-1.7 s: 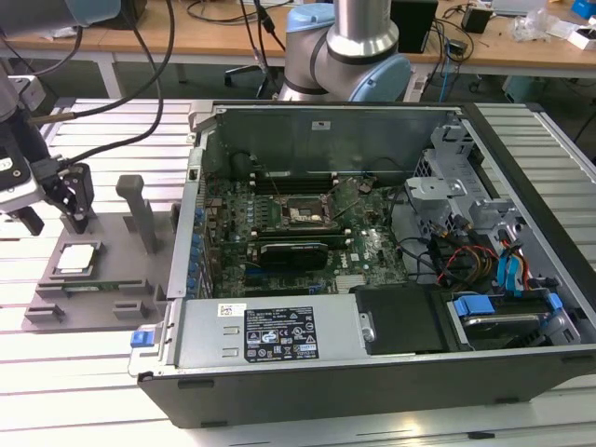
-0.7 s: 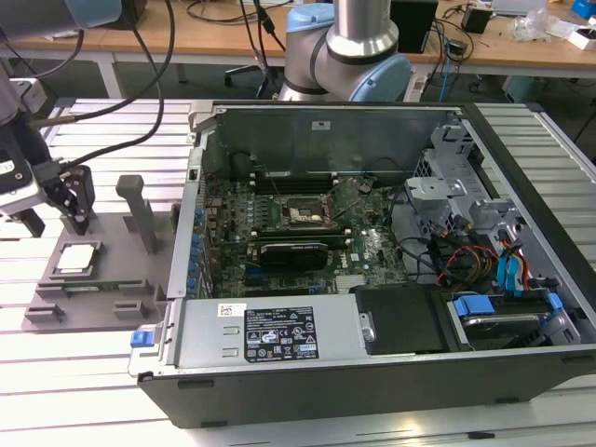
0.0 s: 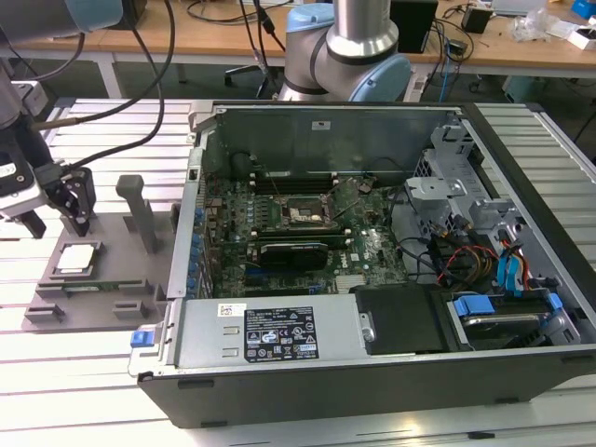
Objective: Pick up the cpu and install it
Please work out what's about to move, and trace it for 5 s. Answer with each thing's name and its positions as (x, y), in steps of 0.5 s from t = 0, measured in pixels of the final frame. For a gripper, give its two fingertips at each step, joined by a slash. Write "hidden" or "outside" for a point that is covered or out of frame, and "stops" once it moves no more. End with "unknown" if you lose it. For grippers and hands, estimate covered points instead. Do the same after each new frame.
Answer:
gripper: (87, 235)/(48, 237) (88, 236)/(49, 237) (89, 237)/(50, 239) (89, 238)/(50, 240) (90, 240)/(52, 242) (92, 242)/(53, 244) (93, 245)/(56, 247) (94, 246)/(56, 248) (94, 247)/(57, 249) stops

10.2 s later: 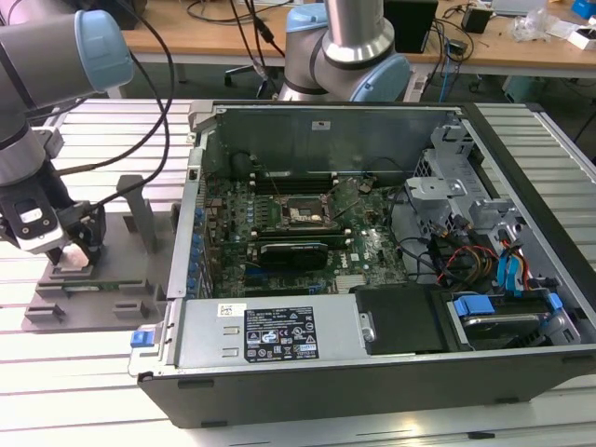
silver square CPU: (74, 256) (72, 254) (70, 250) (68, 248) (67, 246) (65, 244) (64, 243) (63, 241) (61, 239) (59, 237) (57, 235)
gripper: (97, 262)/(66, 264) (95, 258)/(64, 260) (93, 255)/(62, 257) (92, 254)/(60, 255) (91, 252)/(59, 254) (90, 250)/(58, 252) (89, 248)/(56, 250) (88, 246)/(55, 248) (87, 245)/(54, 246) (86, 243)/(53, 245) (84, 240)/(51, 242)

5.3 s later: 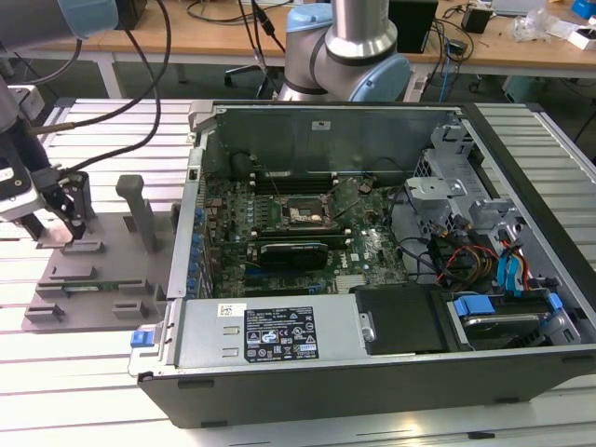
silver square CPU: (56, 234) (54, 231) (51, 229) (48, 225) (46, 222) (43, 219) (40, 214) (34, 206) (29, 197) (25, 190) (20, 182)
gripper: (83, 239)/(50, 240) (81, 235)/(47, 237) (80, 233)/(45, 235) (78, 230)/(43, 232) (76, 227)/(41, 229) (74, 225)/(39, 227) (72, 220)/(36, 222) (68, 215)/(32, 217) (63, 203)/(25, 205) (55, 189)/(15, 191) (51, 184)/(11, 185)

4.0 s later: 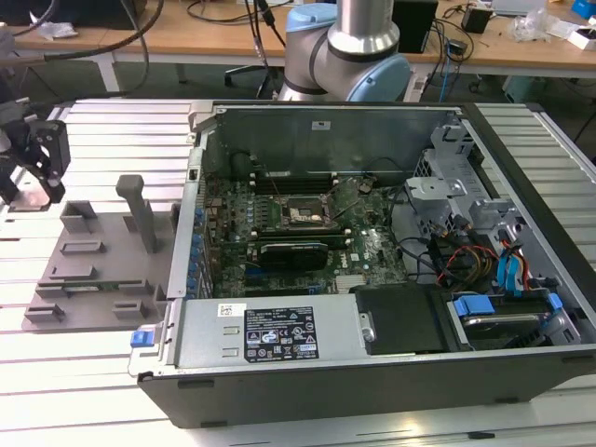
silver square CPU: (29, 197) (25, 190) (20, 182) (16, 175) (12, 167) (7, 158) (1, 145) (1, 143) (7, 141) (16, 141) (34, 141)
gripper: (63, 203)/(25, 205) (55, 189)/(15, 191) (51, 184)/(11, 185) (48, 178)/(7, 180) (45, 173)/(4, 175) (41, 166)/outside (35, 156)/outside (34, 154)/outside (37, 151)/outside (51, 151)/(8, 153) (68, 151)/(25, 152)

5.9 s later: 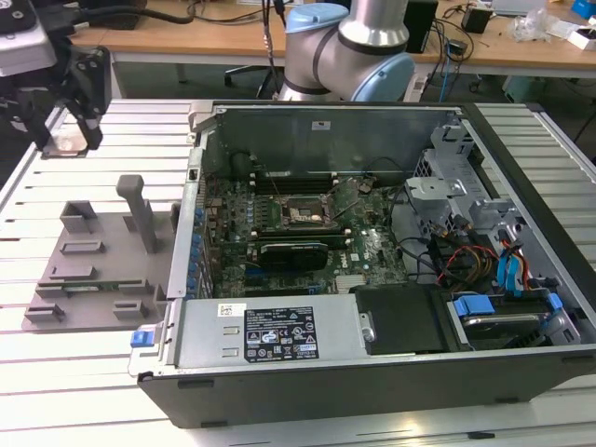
silver square CPU: (65, 142) (85, 142) (102, 142) (116, 141) (134, 141) (153, 141) (173, 140) (184, 140) (196, 140) (212, 140) (226, 140)
gripper: (100, 151)/(58, 152) (119, 151)/(78, 152) (135, 150)/(94, 152) (149, 150)/(109, 151) (166, 150)/(125, 151) (181, 149)/(141, 151) (202, 149)/(162, 150) (212, 149)/(173, 150) (224, 149)/(185, 150) (237, 148)/(199, 150) (249, 148)/(211, 149)

